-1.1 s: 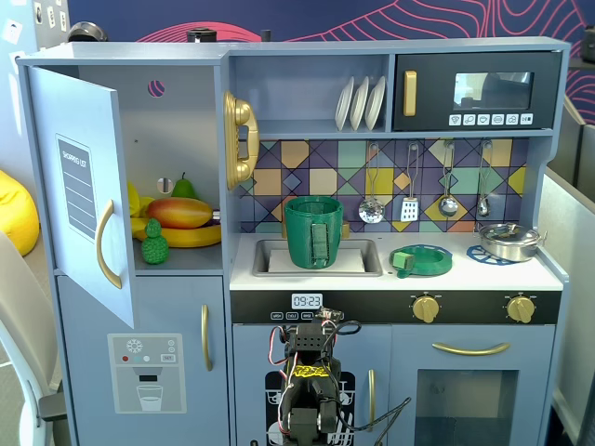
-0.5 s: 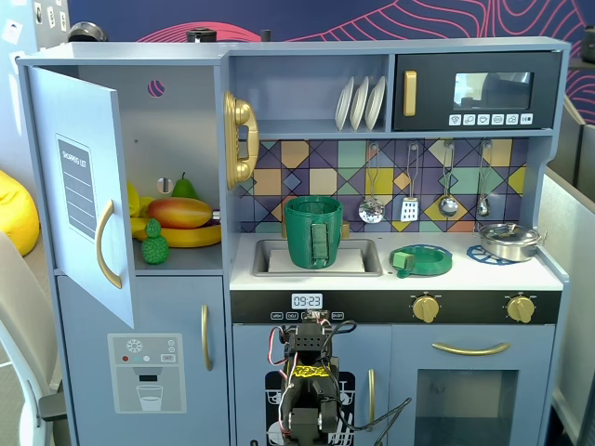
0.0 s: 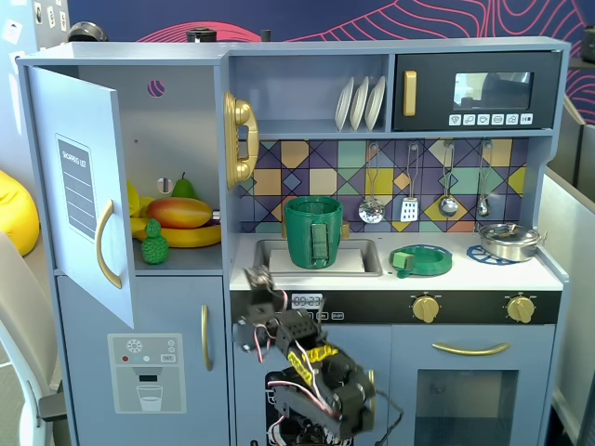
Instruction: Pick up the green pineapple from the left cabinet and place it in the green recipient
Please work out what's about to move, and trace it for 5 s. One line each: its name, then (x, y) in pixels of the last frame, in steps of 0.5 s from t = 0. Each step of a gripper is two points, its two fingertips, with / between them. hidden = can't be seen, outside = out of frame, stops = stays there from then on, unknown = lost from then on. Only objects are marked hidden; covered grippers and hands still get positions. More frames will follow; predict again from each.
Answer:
green toy pineapple: (154, 243) (154, 243) (154, 243) (154, 243) (154, 243) (154, 243) (169, 239) (193, 231) (217, 223) hidden hidden
gripper: (247, 334)/(247, 334) (200, 269)/(188, 273) (187, 241)/(158, 251) (185, 235)/(154, 247) (177, 231)/(146, 242) (168, 227)/(136, 238) (161, 230)/(132, 240) (162, 232)/(154, 236) (207, 215)/(199, 220) (300, 176)/(291, 177) (314, 171)/(305, 172)

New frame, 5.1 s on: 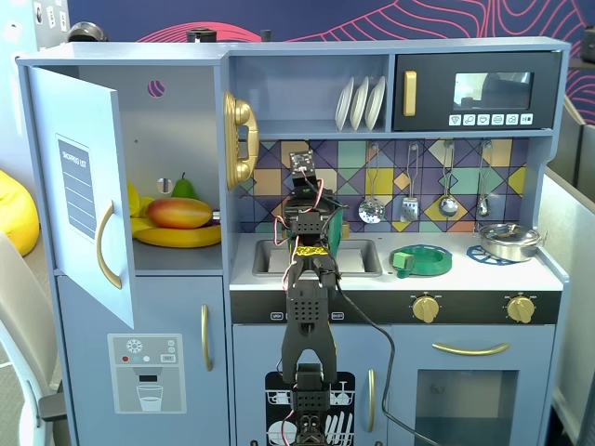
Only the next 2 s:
gripper: (317, 175)/(308, 176) (329, 178)/(287, 177) (315, 207)/(269, 208) (324, 333)/(288, 331) (323, 408)/(312, 407)

